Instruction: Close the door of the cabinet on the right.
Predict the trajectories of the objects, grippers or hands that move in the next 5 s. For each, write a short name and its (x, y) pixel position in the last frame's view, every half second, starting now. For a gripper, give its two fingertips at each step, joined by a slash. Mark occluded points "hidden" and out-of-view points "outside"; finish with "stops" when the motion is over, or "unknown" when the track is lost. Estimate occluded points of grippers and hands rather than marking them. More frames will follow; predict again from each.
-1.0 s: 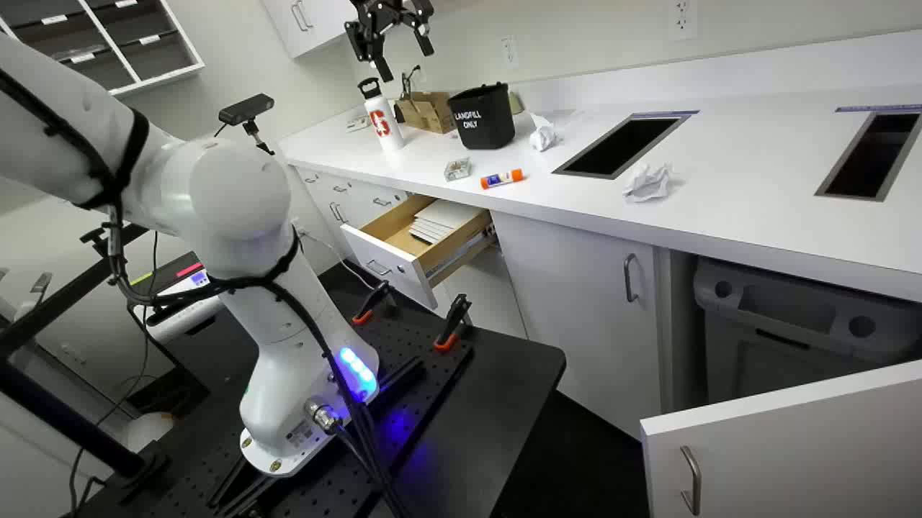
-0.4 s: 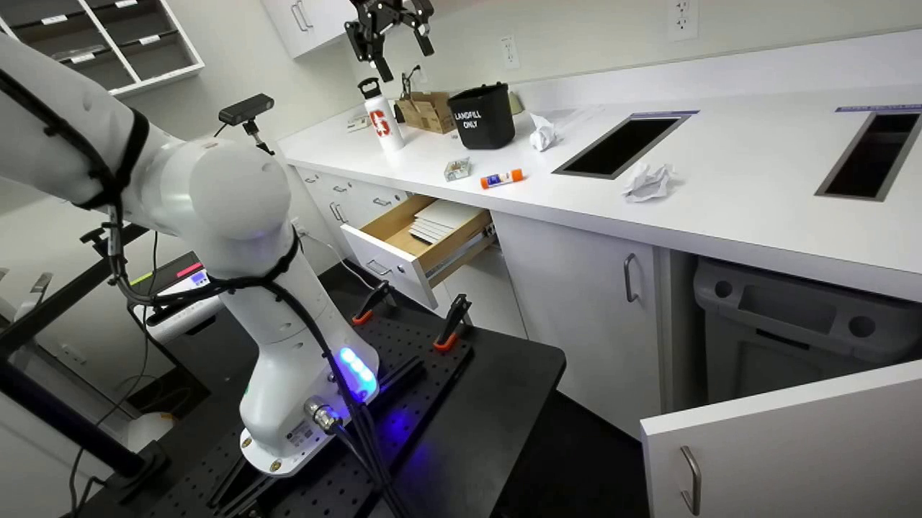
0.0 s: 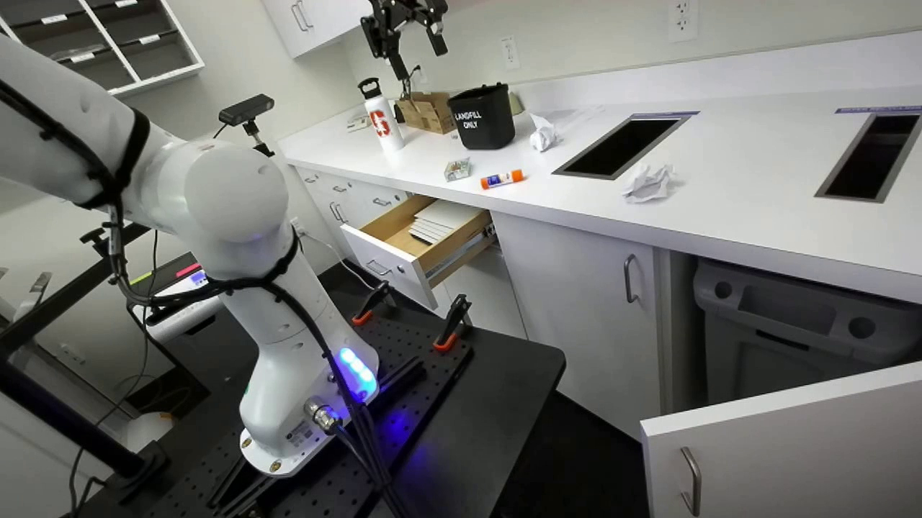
grey cabinet door with handle: (801, 458) (801, 458) (801, 458) (801, 458) (801, 458) (801, 458) (801, 458) (801, 458) (801, 458) (801, 458) (787, 443)
gripper: (442, 54)/(405, 77) (516, 97)/(479, 100) (571, 154)/(536, 140) (572, 157)/(544, 137) (602, 239)/(597, 191) (622, 334)/(654, 274) (632, 352)/(668, 293) (661, 399)/(695, 365) (715, 468)/(717, 467) (704, 470)/(704, 470) (675, 415)/(675, 415)

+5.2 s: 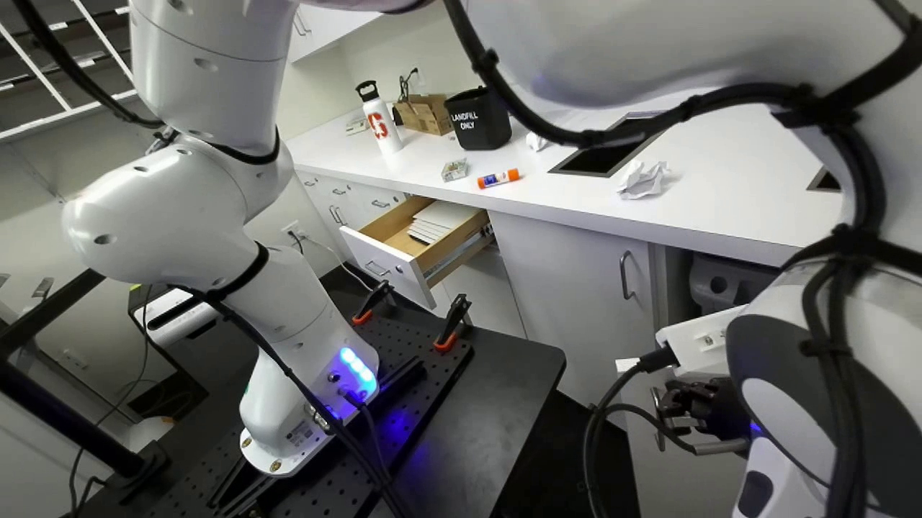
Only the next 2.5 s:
grey cabinet door with handle: (781, 437) (782, 417) (787, 401) (792, 399) stops
gripper: (673, 395)/(673, 395) (672, 325)/(673, 325) (675, 292)/(675, 291) (679, 287)/(679, 287) (673, 288)/(674, 288) (660, 293)/(660, 293)

